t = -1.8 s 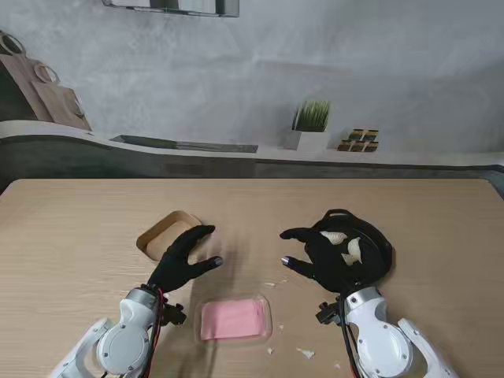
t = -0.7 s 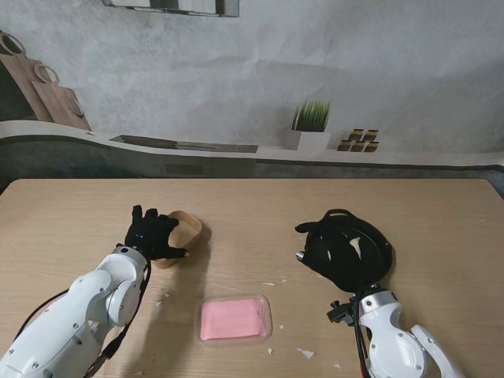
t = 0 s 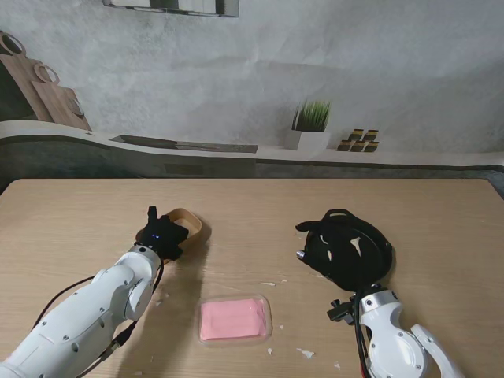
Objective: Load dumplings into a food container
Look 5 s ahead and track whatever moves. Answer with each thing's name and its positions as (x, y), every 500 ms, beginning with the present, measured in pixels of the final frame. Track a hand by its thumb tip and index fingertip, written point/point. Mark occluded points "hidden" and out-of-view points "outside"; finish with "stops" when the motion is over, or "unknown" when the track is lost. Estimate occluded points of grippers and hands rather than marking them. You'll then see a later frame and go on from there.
brown paper food container: (170, 235) (218, 239) (234, 244) (251, 249) stops
left black-gloved robot hand: (180, 251)/(187, 233) (217, 259)/(224, 246) (233, 267)/(241, 249) (249, 276)/(259, 252) (245, 261)/(246, 222) (224, 260)/(220, 221) (213, 261)/(207, 226) (213, 262)/(209, 228) (218, 262)/(212, 231) (217, 261)/(210, 230) (215, 262)/(209, 230)
right black-gloved robot hand: (298, 254)/(296, 228) (298, 252)/(298, 225) (300, 251)/(299, 225) (302, 250)/(301, 224) (299, 254)/(298, 227) (294, 257)/(292, 231) (319, 262)/(318, 236) (359, 266)/(359, 241) (355, 266)/(357, 242) (353, 266)/(351, 246) (351, 264)/(342, 243)

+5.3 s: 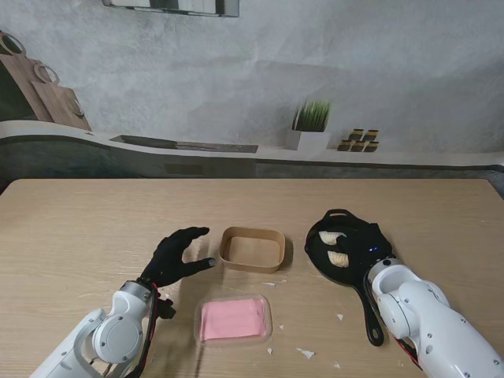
golden dumpling: (341, 259) (341, 259) (339, 263) (338, 265) (340, 253) (344, 232) (294, 232) (266, 242) (262, 253) (267, 253) (267, 253)
left black-gloved robot hand: (214, 262)/(208, 230) (213, 262)/(207, 231) (213, 262)/(207, 231) (212, 261)/(206, 230) (211, 261)/(205, 230) (210, 260)/(203, 229) (203, 255)/(196, 224) (200, 253)/(193, 220) stops
right black-gloved robot hand: (349, 262)/(338, 240) (346, 264)/(335, 245) (344, 267)/(332, 252) (343, 269)/(332, 254) (347, 260)/(336, 240) (352, 242)/(335, 221) (303, 240)/(296, 223) (275, 249)/(271, 234) (271, 257)/(266, 242) (274, 247)/(269, 226) (343, 251)/(336, 226)

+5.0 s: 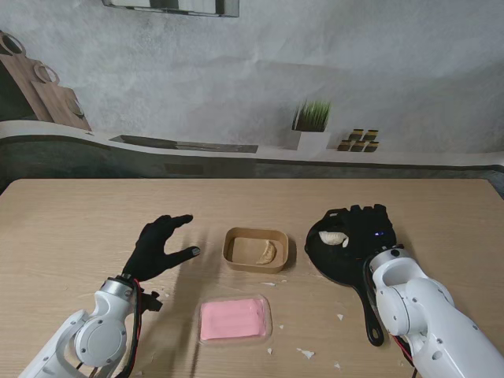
pale dumpling: (353, 249) (352, 249) (350, 248) (349, 248) (347, 248) (345, 247) (347, 237) (328, 231) (286, 236) (244, 240) (235, 249)
left black-gloved robot hand: (199, 250)/(191, 217) (200, 251)/(193, 218) (200, 252)/(194, 219) (201, 252)/(194, 220) (201, 251)/(194, 219) (199, 250)/(192, 219) (198, 249)/(191, 218) (196, 248)/(189, 217) (192, 245)/(185, 214) (188, 243)/(180, 211) (185, 242)/(178, 210)
right black-gloved robot hand: (345, 251)/(337, 226) (346, 252)/(341, 230) (347, 254)/(346, 233) (347, 255)/(347, 236) (345, 255)/(345, 237) (344, 254)/(343, 236) (349, 246)/(347, 228) (332, 241)/(330, 223) (290, 246)/(289, 227) (247, 251)/(247, 231) (238, 259)/(239, 238)

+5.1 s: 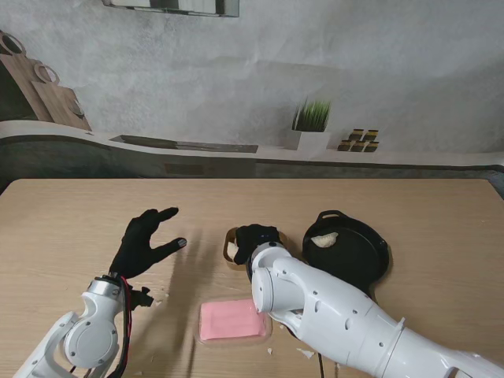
pale dumpling: (324, 240) (324, 240) hidden (324, 240) (324, 240) (324, 240) (324, 240) (325, 242) (327, 246) (328, 250) (330, 251)
left black-gloved robot hand: (185, 242)/(177, 209) (186, 243)/(178, 209) (200, 249)/(194, 217) (213, 254)/(207, 223) (218, 253)/(210, 224) (219, 252)/(212, 224) (218, 255)/(209, 226) (218, 256)/(209, 227) (217, 258)/(208, 229) (215, 259)/(205, 231) (213, 259)/(203, 230)
right black-gloved robot hand: (238, 261)/(239, 239) (239, 251)/(240, 228) (296, 245)/(288, 220) (331, 254)/(320, 229) (333, 253)/(326, 236) (331, 252)/(323, 236) (327, 250)/(320, 232) (328, 250)/(321, 234) (330, 254)/(323, 238) (333, 259)/(324, 242) (333, 259)/(325, 243)

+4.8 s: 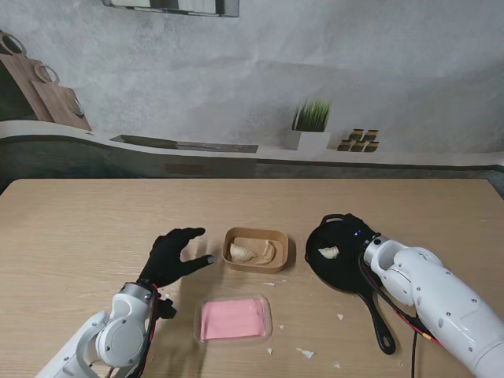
pale dumpling: (329, 252) (331, 249) (328, 236) (277, 231) (247, 239) (254, 241) (256, 250) stops
left black-gloved robot hand: (213, 259)/(204, 230) (211, 258)/(202, 229) (208, 257)/(200, 227) (198, 251)/(189, 221) (190, 250)/(180, 219) (192, 251)/(184, 220) (191, 253)/(185, 228) (185, 288)/(171, 277) (193, 311)/(179, 304) (207, 313)/(192, 306) (210, 313)/(198, 306)
right black-gloved robot hand: (333, 260)/(325, 244) (334, 257)/(324, 241) (335, 243)/(321, 225) (285, 239)/(276, 222) (255, 250)/(247, 230) (260, 253)/(254, 233) (251, 246)/(252, 220) (257, 277)/(267, 258) (263, 306)/(276, 290) (264, 316)/(277, 302) (255, 314)/(272, 302)

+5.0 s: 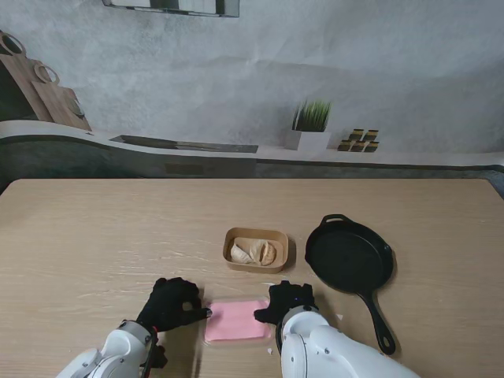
pink and clear plastic lid: (238, 321) (236, 320) (239, 314) (235, 317) (237, 317) (249, 301) (247, 289) (235, 290) (235, 289) (238, 285) (231, 286)
left black-gloved robot hand: (210, 313)/(198, 306) (209, 313)/(197, 306) (209, 313)/(197, 306) (208, 313)/(196, 307) (209, 317)/(200, 306) (205, 304)/(196, 272) (209, 298)/(198, 269) (215, 284)/(205, 264) (216, 284)/(202, 271) (214, 280)/(203, 272) (214, 272)/(204, 265)
right black-gloved robot hand: (255, 314)/(272, 302) (257, 313)/(272, 303) (256, 308)/(270, 295) (256, 312)/(269, 298) (258, 312)/(265, 297) (267, 302)/(273, 284) (265, 295)/(273, 276) (256, 295)/(265, 274) (258, 291)/(268, 272) (258, 284)/(269, 269) (272, 266)/(285, 247)

